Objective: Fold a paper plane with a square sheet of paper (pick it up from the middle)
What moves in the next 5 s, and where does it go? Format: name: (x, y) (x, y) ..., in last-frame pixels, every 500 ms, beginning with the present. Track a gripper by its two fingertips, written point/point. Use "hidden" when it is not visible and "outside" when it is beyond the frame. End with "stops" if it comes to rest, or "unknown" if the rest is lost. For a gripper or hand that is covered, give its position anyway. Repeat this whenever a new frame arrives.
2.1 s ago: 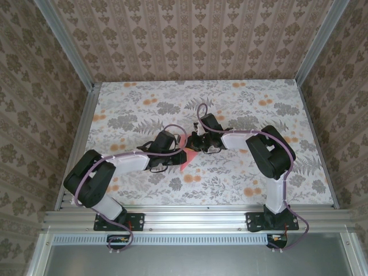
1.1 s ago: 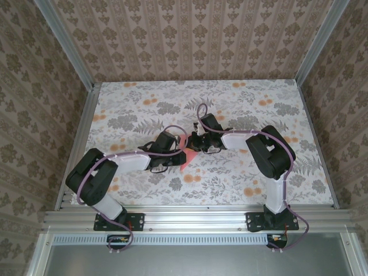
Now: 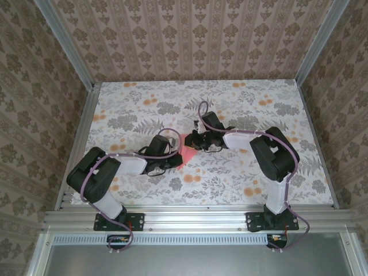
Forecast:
pink paper sheet: (186, 150) (185, 149) (184, 149) (184, 149) (184, 149) (184, 149) (184, 149) (194, 152) (200, 153) stops
robot's left gripper: (181, 160)/(182, 160) (180, 159)/(180, 159) (181, 158)/(181, 158) (179, 160)/(182, 159) (179, 161)/(180, 160) (179, 161)/(179, 161) (181, 162)/(181, 162) (190, 163)/(190, 163) (192, 164)/(192, 164) stops
robot's right gripper: (184, 144)/(186, 145) (183, 144)/(185, 145) (179, 146)/(181, 147) (179, 146)/(180, 147) (177, 147)/(179, 148) (185, 134)/(186, 135) (192, 150)/(192, 150) (203, 158)/(204, 158) (202, 153)/(203, 153) (196, 149)/(197, 149) (195, 149)/(196, 150)

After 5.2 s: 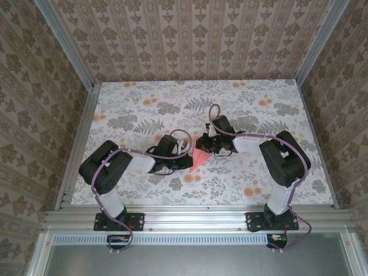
robot's left gripper: (193, 163)/(193, 163) (192, 163)/(192, 163) (191, 162)/(194, 161) (185, 160)/(189, 159) (192, 157)/(194, 157) (192, 161)/(193, 161) (192, 163)/(194, 162) (195, 162)/(196, 161) (197, 166)/(198, 165) stops

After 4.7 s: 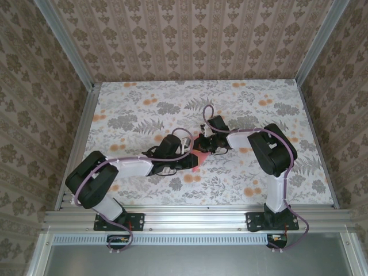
robot's left gripper: (196, 163)/(198, 162) (196, 167)/(198, 167) (194, 171)/(196, 171) (191, 159)/(192, 159) (198, 158)/(200, 158) (195, 166)/(196, 165) stops
robot's right gripper: (192, 149)/(192, 149) (192, 149)/(192, 149) (192, 149)/(192, 149) (192, 149)/(192, 149) (192, 149)/(192, 149) (192, 149)/(192, 149) (197, 145)/(197, 146) (194, 157)/(194, 157) (195, 154)/(195, 154) (196, 143)/(196, 143) (197, 133)/(198, 134)

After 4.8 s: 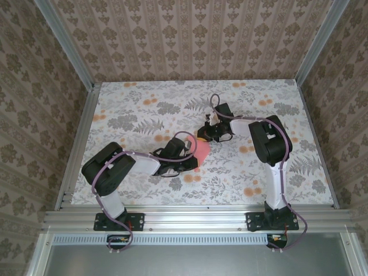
pink paper sheet: (199, 151) (200, 149) (200, 152) (200, 153) (200, 153) (200, 153) (200, 154) (201, 154) (202, 152) (206, 144) (226, 140)
robot's left gripper: (197, 165)/(197, 165) (197, 165)/(197, 165) (194, 159)/(198, 159) (195, 146)/(198, 145) (194, 154)/(195, 153) (193, 158)/(194, 158) (193, 158)/(194, 158) (196, 158)/(196, 158) (196, 158)/(197, 158) (186, 148)/(188, 147) (168, 146)/(171, 146)
robot's right gripper: (197, 137)/(197, 138) (199, 127)/(200, 128) (207, 119)/(210, 121) (213, 146)/(217, 149) (209, 149)/(213, 152) (207, 153)/(212, 156) (204, 151)/(209, 155) (200, 150)/(204, 153) (200, 152)/(201, 152) (207, 144)/(207, 144) (225, 136)/(226, 136)

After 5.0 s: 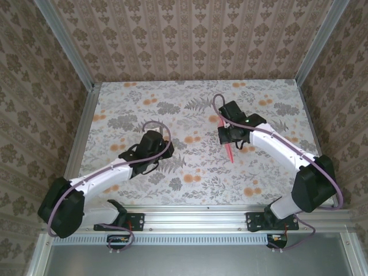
pink paper sheet: (226, 140) (217, 149) (198, 159) (197, 160) (197, 160) (197, 160) (199, 160) stops
robot's left gripper: (168, 146)/(171, 146) (158, 148)/(161, 147) (150, 151)/(154, 149) (153, 156)/(158, 154) (172, 160)/(178, 159) (177, 163)/(186, 161) (181, 165)/(191, 162) (187, 163)/(194, 159) (192, 161)/(195, 159) stops
robot's right gripper: (225, 136)/(225, 136) (218, 148)/(219, 148) (195, 162)/(200, 158) (190, 157)/(201, 153) (198, 164)/(199, 164) (205, 166)/(206, 166) (206, 163)/(207, 163) (206, 163)/(207, 163) (206, 163)/(207, 163) (208, 157)/(212, 157) (202, 175)/(206, 169)

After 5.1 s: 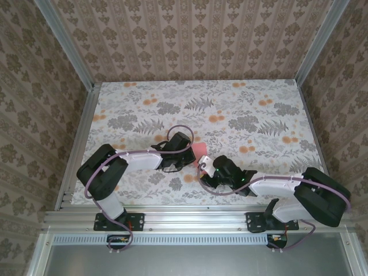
pink paper sheet: (201, 159) (200, 158) (199, 157) (198, 154) (197, 152) (198, 149) (201, 148) stops
robot's left gripper: (193, 159)/(193, 158) (192, 158)/(193, 158) (192, 156)/(193, 156) (183, 157)/(189, 153) (178, 155)/(185, 150) (186, 153)/(191, 150) (190, 151)/(197, 148) (192, 146)/(203, 140) (192, 150)/(199, 145) (194, 149)/(196, 148) (195, 148)/(196, 148)
robot's right gripper: (200, 176)/(204, 169) (198, 173)/(202, 167) (199, 168)/(200, 167) (200, 165)/(201, 165) (200, 160)/(201, 160) (202, 161)/(202, 161) (203, 159)/(203, 159) (203, 159)/(203, 160) (203, 162)/(203, 162) (201, 166)/(207, 162) (200, 165)/(205, 159)

